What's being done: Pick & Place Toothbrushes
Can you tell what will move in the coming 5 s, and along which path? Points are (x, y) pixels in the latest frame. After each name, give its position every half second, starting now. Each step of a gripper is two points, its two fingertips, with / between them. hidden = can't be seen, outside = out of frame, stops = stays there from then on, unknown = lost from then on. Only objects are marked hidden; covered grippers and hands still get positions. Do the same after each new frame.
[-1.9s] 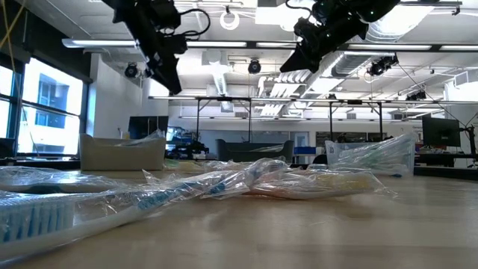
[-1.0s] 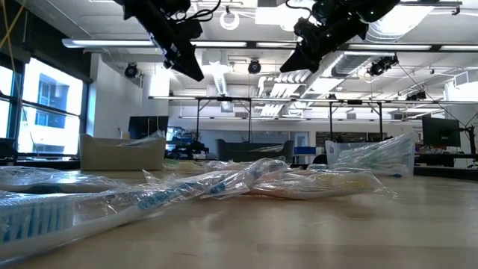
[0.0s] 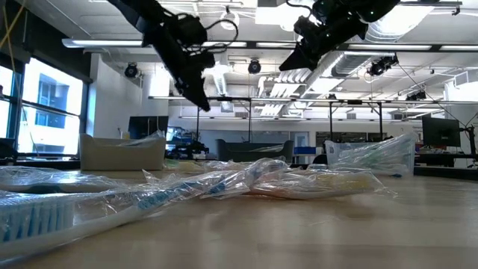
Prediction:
wrapped orange toothbrush: (199, 167) (199, 167) (199, 167) (199, 167) (199, 167) (198, 167) (197, 167) (202, 154) (213, 130) (238, 106) (257, 112)
robot's left gripper: (208, 110)/(209, 109) (199, 120)/(198, 119) (196, 135)/(195, 135) (189, 148)/(187, 148) (185, 161)/(182, 161) (182, 172)/(179, 172) (181, 172)/(179, 172) (171, 164)/(170, 164) (186, 131)/(186, 130) (218, 114)/(218, 113) (244, 120)/(245, 120)
robot's right gripper: (280, 69)/(280, 69) (280, 70)/(280, 70) (280, 70)/(280, 70) (282, 72)/(282, 72) (282, 72)/(282, 73) (282, 73)/(282, 73) (283, 75)/(283, 75) (285, 76)/(285, 76) (286, 74)/(286, 74) (305, 63)/(305, 63) (306, 64)/(306, 64)

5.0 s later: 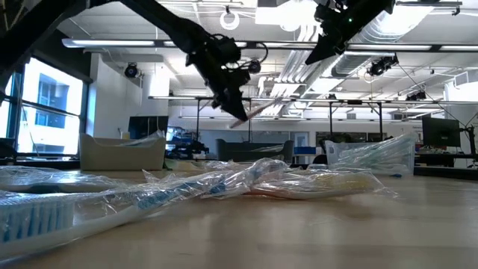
wrapped orange toothbrush: (257, 112) (258, 129) (258, 136) (258, 144) stops
robot's left gripper: (244, 120)/(245, 120) (244, 137)/(245, 137) (245, 146)/(245, 146) (243, 146)/(246, 146) (246, 132)/(250, 131) (243, 116)/(243, 116) (221, 113)/(222, 113) (193, 73)/(193, 73) (148, 24)/(148, 24) outside (122, 5)/(122, 5)
robot's right gripper: (306, 64)/(306, 64) (306, 64)/(306, 64) (306, 64)/(306, 64) (306, 64)/(306, 64) (306, 64)/(306, 64) (306, 64)/(306, 64) (305, 64)/(306, 64) (297, 52)/(297, 52) (284, 49)/(284, 49) (275, 73)/(275, 73) (310, 102)/(310, 102)

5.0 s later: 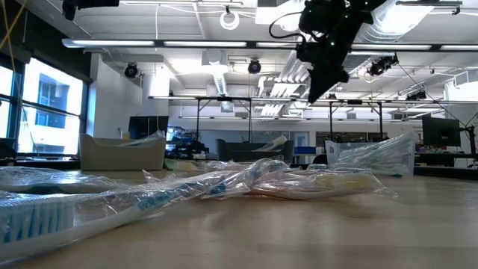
robot's left gripper: (122, 5)/(122, 5) (121, 9)/(121, 9) (119, 19)/(119, 19) (114, 29)/(114, 29) (111, 34)/(111, 34) (109, 37)/(109, 37) stops
robot's right gripper: (310, 102)/(310, 102) (316, 118)/(316, 118) (320, 147)/(320, 147) (328, 151)/(328, 151) (318, 149)/(318, 149) (348, 150)/(348, 150) (374, 170)/(374, 170) (366, 167)/(366, 167) (357, 168)/(357, 168) (342, 165)/(342, 165) (341, 170)/(341, 170)

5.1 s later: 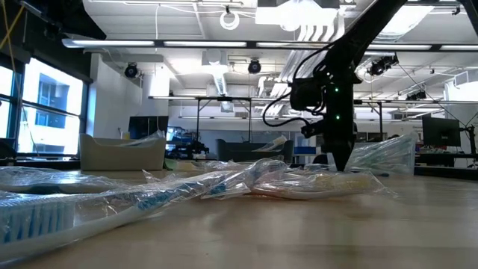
wrapped blue toothbrush: (347, 170) (347, 170) (347, 170) (350, 171) (357, 172) (364, 173) stops
robot's right gripper: (342, 170)/(342, 170) (339, 161)/(339, 160) (339, 161)/(339, 161) (345, 169)/(345, 169) (354, 172)/(354, 172) (356, 175)/(356, 175) (338, 142)/(338, 142) (353, 146)/(352, 148) (381, 158)/(377, 161) (391, 177)/(387, 178) (387, 182)/(385, 181)

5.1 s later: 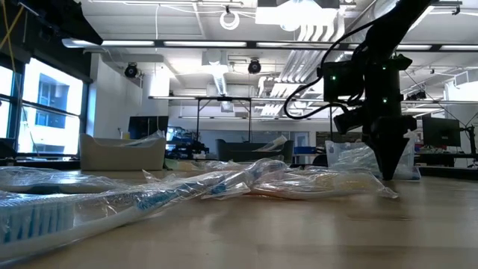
wrapped blue toothbrush: (364, 174) (353, 160) (335, 116) (300, 73) (282, 51) (261, 45) (232, 44) (223, 45) (222, 47) (222, 49) (221, 51)
robot's left gripper: (104, 44)/(104, 44) (104, 44)/(104, 44) (112, 32)/(112, 32) (137, 43)/(137, 43) (200, 50)/(200, 50) (204, 42)/(204, 42) (198, 43)/(198, 43) (199, 45)/(199, 38) (213, 39)/(214, 29) (217, 34)/(217, 24) (223, 33)/(223, 24)
robot's right gripper: (386, 182)/(385, 181) (378, 170)/(377, 170) (353, 126)/(354, 126) (301, 83)/(302, 83) (279, 63)/(279, 63) (270, 53)/(271, 54) (231, 56)/(231, 56) (222, 54)/(222, 54) (221, 59)/(221, 59) stops

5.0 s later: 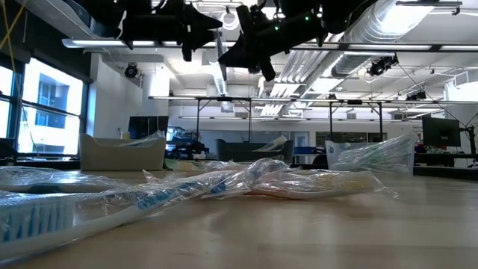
wrapped blue toothbrush: (221, 51) (218, 51) (215, 51) (200, 60) (167, 81) (134, 103) (124, 120) (128, 133) (131, 141) stops
robot's left gripper: (223, 33)/(223, 24) (223, 31)/(223, 30) (222, 32)/(222, 31) (200, 38)/(200, 37) (165, 69)/(165, 69) (139, 95)/(139, 95) (140, 114)/(141, 114) (139, 131)/(139, 131) (136, 134)/(139, 136) (139, 110)/(140, 110) (140, 72)/(140, 72)
robot's right gripper: (221, 62)/(222, 62) (221, 62)/(222, 63) (220, 60)/(225, 67) (244, 52)/(253, 63) (251, 59)/(260, 67) (253, 61)/(261, 69) (253, 61)/(261, 69) (253, 61)/(261, 69) (253, 61)/(261, 69) (257, 68)/(265, 76) (263, 77)/(271, 85)

